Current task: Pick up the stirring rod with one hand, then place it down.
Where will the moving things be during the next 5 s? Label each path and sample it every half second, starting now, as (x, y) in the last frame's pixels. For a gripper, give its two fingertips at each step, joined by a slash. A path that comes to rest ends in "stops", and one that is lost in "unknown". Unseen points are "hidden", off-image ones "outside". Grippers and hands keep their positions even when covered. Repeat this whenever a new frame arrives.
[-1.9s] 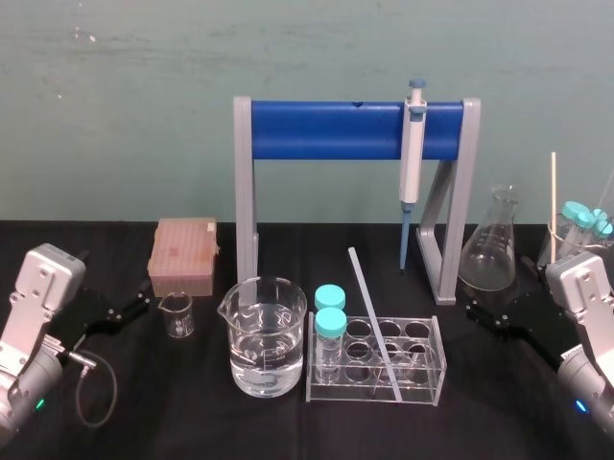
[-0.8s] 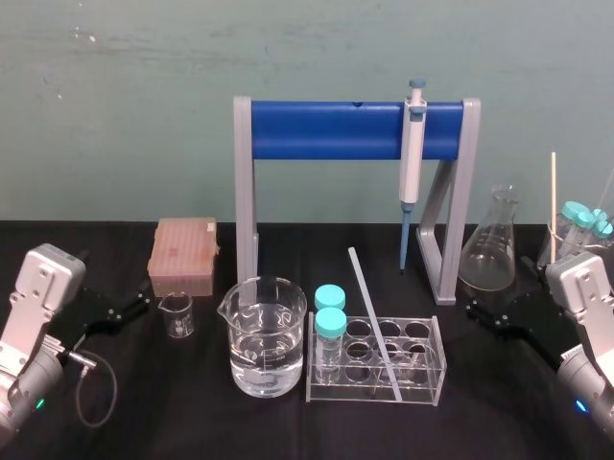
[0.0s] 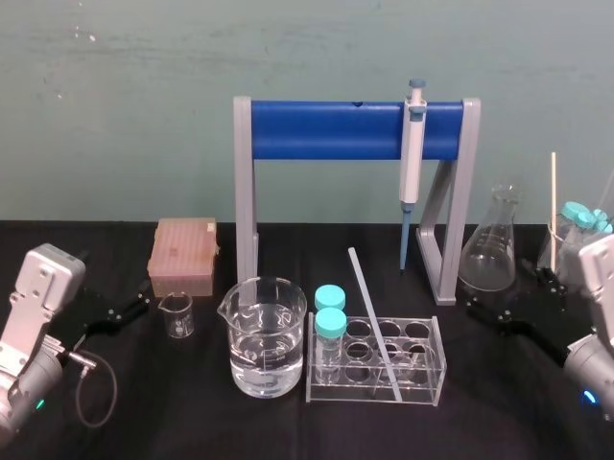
white stirring rod: (375, 324) (375, 324) (375, 324) (375, 324) (375, 324) (375, 324) (376, 324) (378, 307) (396, 260) (447, 202) (476, 178)
robot's right gripper: (467, 286)/(518, 262) (399, 284)/(440, 256) (344, 289)/(381, 256) (324, 288)/(360, 257) (324, 286)/(358, 256) (332, 278)/(351, 262) (343, 273)/(347, 270) (346, 256)/(350, 253) (378, 221)/(382, 218) (450, 123)/(454, 121) (477, 119)/(481, 117)

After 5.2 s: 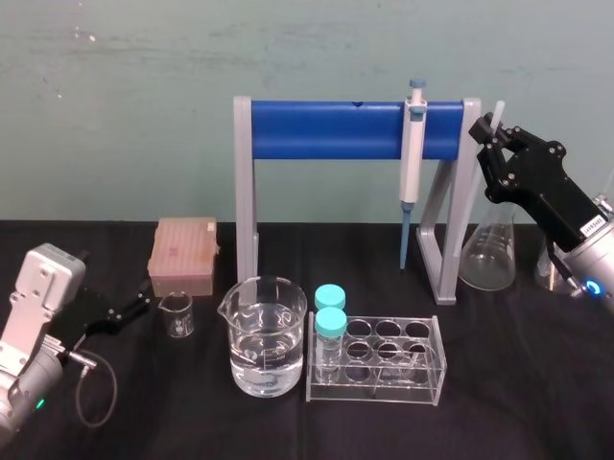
white stirring rod: (478, 178) (475, 180) (473, 181) (472, 181) (472, 184) (468, 190) (449, 208) (430, 227) (411, 246) (391, 271) (381, 295)
robot's right gripper: (475, 121)/(479, 119) (471, 123)/(476, 121) (470, 124)/(474, 121) (468, 124)/(473, 122) (468, 126)/(473, 124) (468, 128)/(473, 126) (469, 130)/(473, 127) (455, 142)/(460, 140) (391, 194)/(394, 191) (371, 221)/(374, 218) (358, 244)/(361, 241)

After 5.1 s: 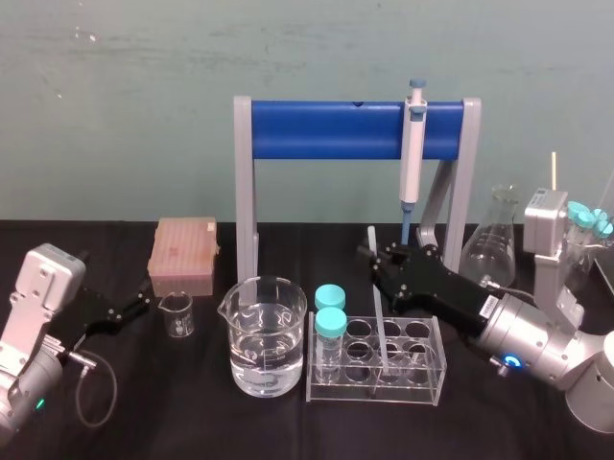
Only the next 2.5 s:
white stirring rod: (379, 300) (377, 310) (374, 319) (372, 327) stops
robot's right gripper: (356, 249)/(359, 245) (352, 268)/(355, 264) (351, 269)/(356, 264) (340, 274)/(360, 253) (340, 282)/(373, 247) (428, 258)/(471, 233)

